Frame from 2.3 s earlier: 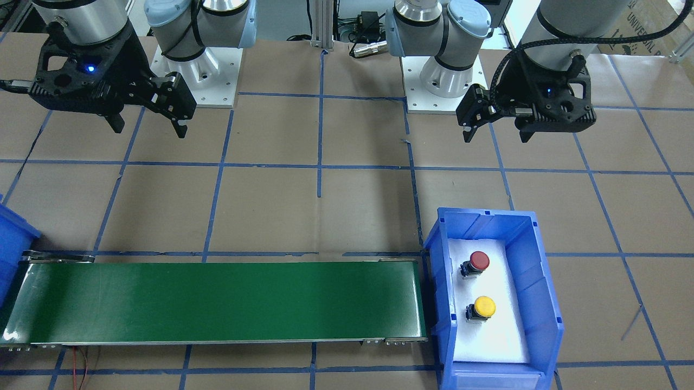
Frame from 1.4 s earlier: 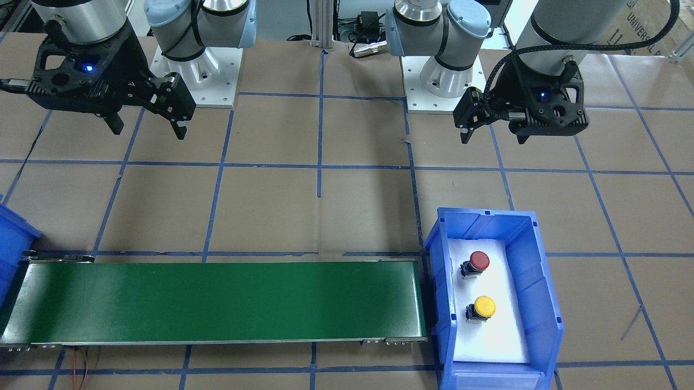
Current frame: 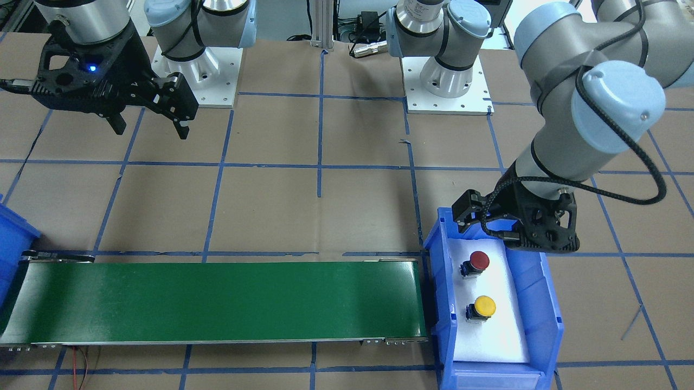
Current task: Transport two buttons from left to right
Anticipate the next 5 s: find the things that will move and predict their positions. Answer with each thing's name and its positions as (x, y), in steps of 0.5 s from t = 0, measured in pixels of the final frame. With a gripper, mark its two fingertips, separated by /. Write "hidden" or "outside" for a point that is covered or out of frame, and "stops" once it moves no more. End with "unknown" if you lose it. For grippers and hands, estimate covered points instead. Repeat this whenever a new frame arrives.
red push button: (475, 264) (475, 264) (475, 264) (475, 265) (476, 265) (477, 266) (470, 261) (454, 250) (439, 239) (414, 280) (406, 287)
robot's left gripper: (511, 231)/(462, 227) (518, 266)/(473, 261) (512, 265)/(469, 263) (502, 260)/(462, 267) (492, 260)/(456, 266) (482, 260)/(460, 264) (490, 261)/(474, 263) (498, 238)/(480, 240) (444, 241)/(425, 241) (416, 280)/(398, 279) (406, 288)/(388, 287)

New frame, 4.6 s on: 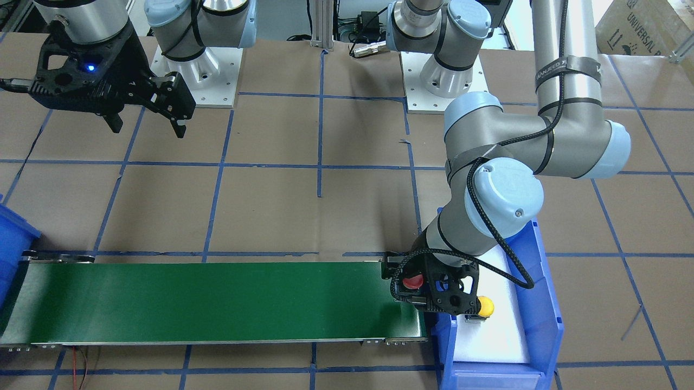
red push button: (411, 284) (406, 287) (400, 290) (395, 293) (387, 293) (379, 293) (372, 293) (365, 293) (358, 293) (350, 294) (343, 294)
robot's left gripper: (415, 281)/(397, 280) (405, 289)/(388, 287) (403, 289)/(385, 288) (410, 288)/(378, 286) (448, 281)/(399, 278) (513, 295)/(463, 290) (531, 313)/(484, 308) (519, 313)/(475, 310) (509, 311)/(466, 310) (505, 308)/(463, 307) (499, 308)/(466, 307)
robot's right gripper: (181, 134)/(123, 129) (176, 134)/(116, 131) (182, 132)/(123, 131) (182, 144)/(123, 142) (184, 149)/(127, 147) (178, 148)/(119, 145) stops

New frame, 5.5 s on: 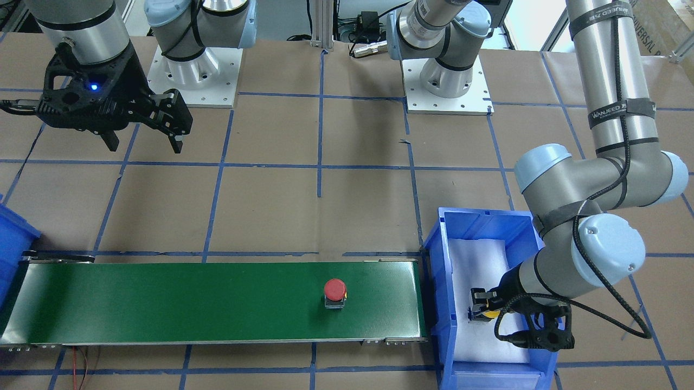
red push button: (335, 294) (328, 294) (321, 294) (313, 294) (306, 294) (298, 294) (291, 294) (284, 295) (278, 294) (270, 294) (263, 294)
yellow push button: (486, 311) (502, 292) (478, 286) (430, 287) (389, 288) (387, 290) (380, 290) (374, 289) (368, 288) (360, 289) (353, 289)
robot's left gripper: (495, 310)/(475, 310) (511, 300)/(490, 299) (498, 266)/(475, 265) (431, 274)/(409, 275) (399, 284)/(378, 285) (399, 287)/(376, 288) (416, 285)/(371, 287) (466, 220)/(414, 223) (500, 144)/(451, 150) (479, 137)/(430, 139) (501, 141)/(452, 144)
robot's right gripper: (179, 150)/(120, 148) (179, 150)/(120, 149) (174, 149)/(115, 148) (153, 157)/(91, 155) (116, 162)/(51, 163) (78, 160)/(12, 168) (58, 184)/outside (42, 223)/outside (50, 232)/outside (53, 240)/(5, 272) (54, 244)/(17, 285)

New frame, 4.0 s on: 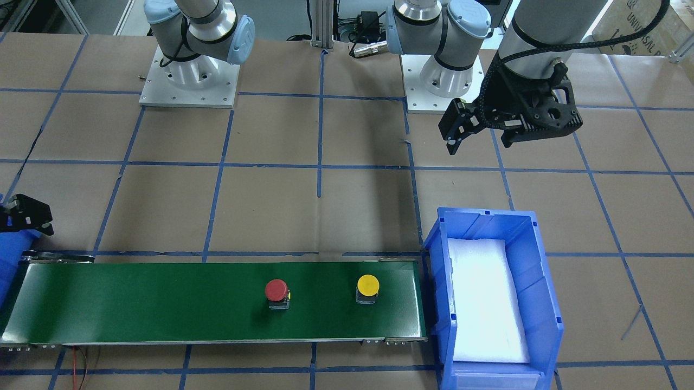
red push button: (278, 294) (270, 294) (263, 294) (256, 295) (249, 295) (243, 295) (236, 295) (229, 295) (222, 295) (216, 295) (209, 295)
yellow push button: (368, 288) (360, 289) (353, 289) (346, 289) (340, 289) (334, 289) (328, 289) (321, 289) (315, 290) (308, 290) (301, 290)
robot's left gripper: (500, 144)/(451, 150) (479, 137)/(430, 139) (501, 141)/(452, 144) (505, 138)/(455, 140) stops
robot's right gripper: (50, 232)/outside (53, 240)/(5, 272) (54, 244)/(17, 285) (71, 244)/(37, 288) (91, 234)/(59, 276) (81, 248)/(47, 291) (72, 256)/(49, 301) (63, 256)/(47, 302) stops

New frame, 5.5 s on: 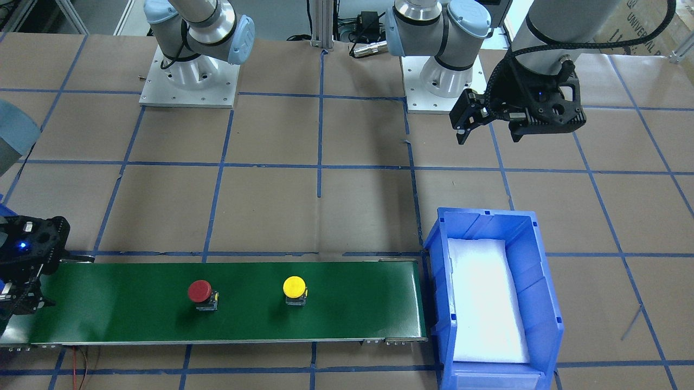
red push button: (202, 295) (196, 295) (190, 295) (183, 295) (177, 295) (171, 295) (165, 295) (159, 295) (153, 295) (147, 295) (141, 295)
yellow push button: (295, 290) (289, 290) (283, 290) (277, 290) (270, 290) (264, 291) (258, 291) (252, 291) (246, 291) (241, 291) (235, 291)

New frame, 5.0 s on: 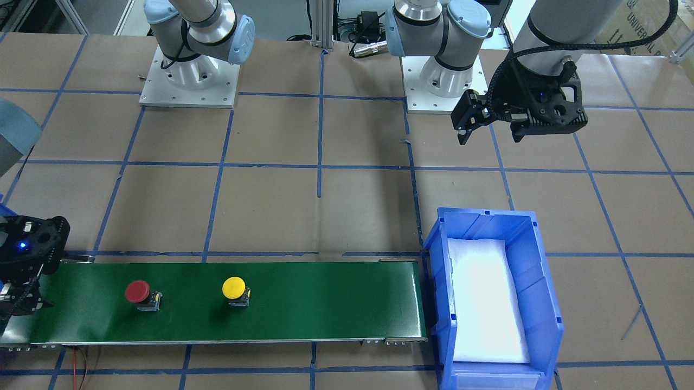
red push button: (142, 295) (132, 295) (125, 296) (118, 296) (112, 296) (105, 296) (98, 296) (91, 296) (83, 297) (69, 299) (55, 301)
yellow push button: (235, 291) (226, 291) (218, 291) (212, 291) (206, 291) (199, 291) (191, 291) (184, 291) (176, 291) (168, 291) (161, 291)
robot's right gripper: (64, 257)/(49, 303) (64, 258)/(49, 303) (52, 266)/(37, 313) (43, 269)/(27, 317) (49, 268)/(32, 315) (65, 271)/(48, 317) (75, 270)/(58, 317) (82, 273)/(68, 319) (85, 274)/(73, 320) (85, 276)/(75, 321) (80, 289)/(74, 313)

